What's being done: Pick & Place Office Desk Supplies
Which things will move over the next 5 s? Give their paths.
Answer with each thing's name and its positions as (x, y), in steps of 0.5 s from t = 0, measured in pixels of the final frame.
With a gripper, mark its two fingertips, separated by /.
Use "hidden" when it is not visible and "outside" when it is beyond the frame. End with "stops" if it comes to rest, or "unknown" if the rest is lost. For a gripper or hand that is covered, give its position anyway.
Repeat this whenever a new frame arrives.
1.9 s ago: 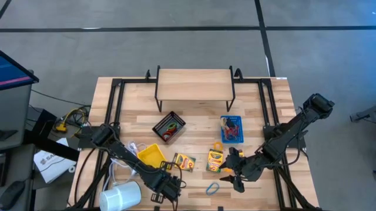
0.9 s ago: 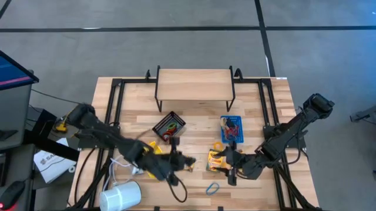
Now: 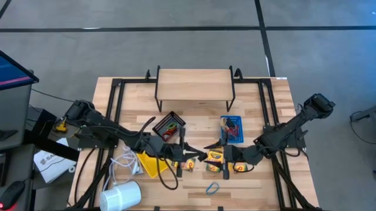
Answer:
black hair tie: (203, 157) (204, 156) (203, 156) (204, 155) hidden hidden hidden (230, 124) stops
robot's left gripper: (204, 152)/(204, 152) (205, 152)/(205, 152) (206, 154)/(206, 154) (201, 146)/(201, 155) (189, 140)/(189, 149) (188, 152)/(188, 158) (204, 167)/(203, 175) (214, 177)/(215, 184) (210, 178)/(212, 183) (210, 189)/(211, 196) (211, 186)/(212, 193)
robot's right gripper: (204, 161)/(204, 149) (204, 165)/(203, 152) (203, 159)/(203, 158) (206, 157)/(206, 157) (227, 129)/(227, 129) (233, 133)/(234, 131) (231, 138)/(235, 129) (238, 149)/(243, 140) (243, 153)/(248, 143) (238, 150)/(243, 141) (230, 167)/(234, 156)

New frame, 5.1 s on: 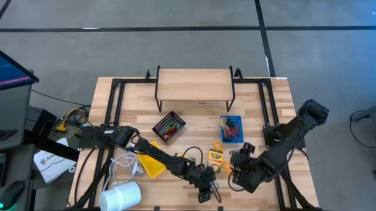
blue hair tie: (213, 188) (213, 188) (215, 175) (217, 159) (219, 146) (220, 147) (221, 148) (230, 151) hidden hidden (230, 132)
robot's left gripper: (211, 185)/(212, 192) (212, 185)/(213, 192) (212, 186)/(212, 187) (217, 168)/(217, 168) (218, 145)/(218, 145) (218, 143)/(218, 143) (219, 148)/(219, 148) (210, 135)/(211, 142) (201, 147)/(202, 155) (201, 149)/(201, 156) (211, 154)/(211, 161)
robot's right gripper: (230, 167)/(234, 157) (228, 163)/(232, 153) (227, 159)/(232, 150) (227, 153)/(232, 143) (225, 145)/(231, 134) (219, 153)/(224, 142) (217, 147)/(220, 141) (226, 138)/(226, 138) (234, 125)/(234, 125) (230, 130)/(233, 123) (228, 144)/(233, 135)

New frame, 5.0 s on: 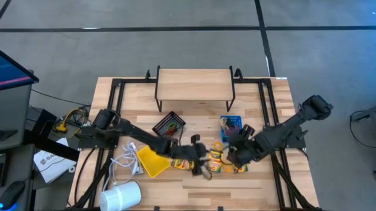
orange hair tie: (218, 147) (218, 147) (218, 147) (218, 147) (219, 147) (198, 138) (175, 129) (169, 126) stops
robot's left gripper: (211, 152)/(212, 159) (212, 141)/(213, 147) (218, 141)/(220, 147) (216, 139)/(217, 144) (216, 141)/(216, 142) (209, 127)/(209, 127) (175, 124)/(175, 124) (164, 122)/(167, 128) (181, 131)/(183, 139) (179, 139)/(180, 146) (179, 139)/(180, 146)
robot's right gripper: (228, 146)/(233, 137) (230, 160)/(235, 150) (228, 159)/(233, 150) (227, 160)/(233, 151) (227, 159)/(232, 150) (226, 156)/(231, 146) (227, 157)/(232, 148) (227, 159)/(232, 149) (227, 177)/(230, 167) (222, 175)/(226, 165) (225, 170)/(226, 169)

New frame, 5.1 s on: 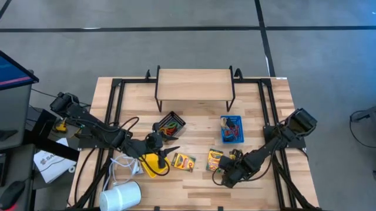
orange hair tie: hidden (217, 155) (210, 147) (207, 145) (207, 144) (206, 142) (205, 141) (205, 141) (205, 140) (205, 134) (193, 128)
robot's left gripper: (179, 139)/(180, 146) (197, 141)/(197, 148) (203, 138)/(200, 147) (205, 141)/(201, 148) (205, 139)/(202, 147) (205, 139)/(203, 146) (205, 139)/(203, 144) (204, 141)/(204, 143) (204, 141)/(204, 141) (205, 131)/(205, 132) (202, 136)/(202, 137)
robot's right gripper: (225, 170)/(225, 170) (214, 158)/(214, 157) (207, 151)/(207, 150) (203, 148)/(204, 148) (203, 149)/(203, 148) (201, 146)/(201, 145) (201, 146)/(201, 145) (201, 147)/(201, 145) (201, 151)/(202, 145) (207, 148)/(209, 139) (209, 139)/(212, 131)

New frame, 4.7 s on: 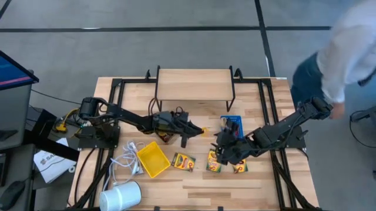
orange hair tie: (204, 131) (185, 127) (175, 126) stops
robot's left gripper: (204, 132)/(204, 132) (191, 126)/(191, 127) (173, 123)/(173, 124) (173, 122)/(177, 128) (186, 148)/(187, 154) (182, 153)/(183, 158) (176, 147)/(178, 151) (174, 127)/(175, 129) (155, 118)/(156, 119) (155, 117)/(159, 121) (159, 120)/(164, 124)
robot's right gripper: (211, 143)/(214, 135) (212, 143)/(215, 135) (217, 147)/(220, 139) (221, 151)/(225, 144) (228, 163)/(233, 157) (222, 163)/(225, 157) (219, 160)/(223, 153) (211, 152)/(214, 145) (212, 155)/(214, 148) (214, 160)/(216, 153) (215, 160)/(216, 152)

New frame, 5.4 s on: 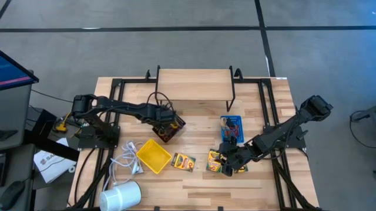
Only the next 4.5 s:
black plastic basket: (169, 127) (170, 127) (173, 116) (177, 105) (176, 85) (175, 75) stops
orange hair tie: (163, 131) (164, 131) (168, 121) (171, 112) (171, 92) (171, 84) stops
orange hair tie: (174, 124) (174, 124) (176, 113) (178, 102) (175, 84) (174, 76) stops
robot's left gripper: (159, 119)/(164, 123) (160, 125)/(161, 126) (172, 126)/(172, 126) (170, 109)/(170, 109) (170, 85)/(170, 85) (167, 80)/(167, 80) (165, 84)/(165, 84) (164, 81)/(165, 81) (163, 78)/(167, 78) (164, 76)/(167, 78)
robot's right gripper: (215, 160)/(216, 152) (215, 160)/(216, 152) (215, 160)/(217, 152) (215, 159)/(217, 152) (215, 159)/(217, 151) (216, 160)/(218, 153) (218, 163)/(219, 155) (217, 163)/(218, 155) (216, 160)/(218, 152) (215, 144)/(217, 137)

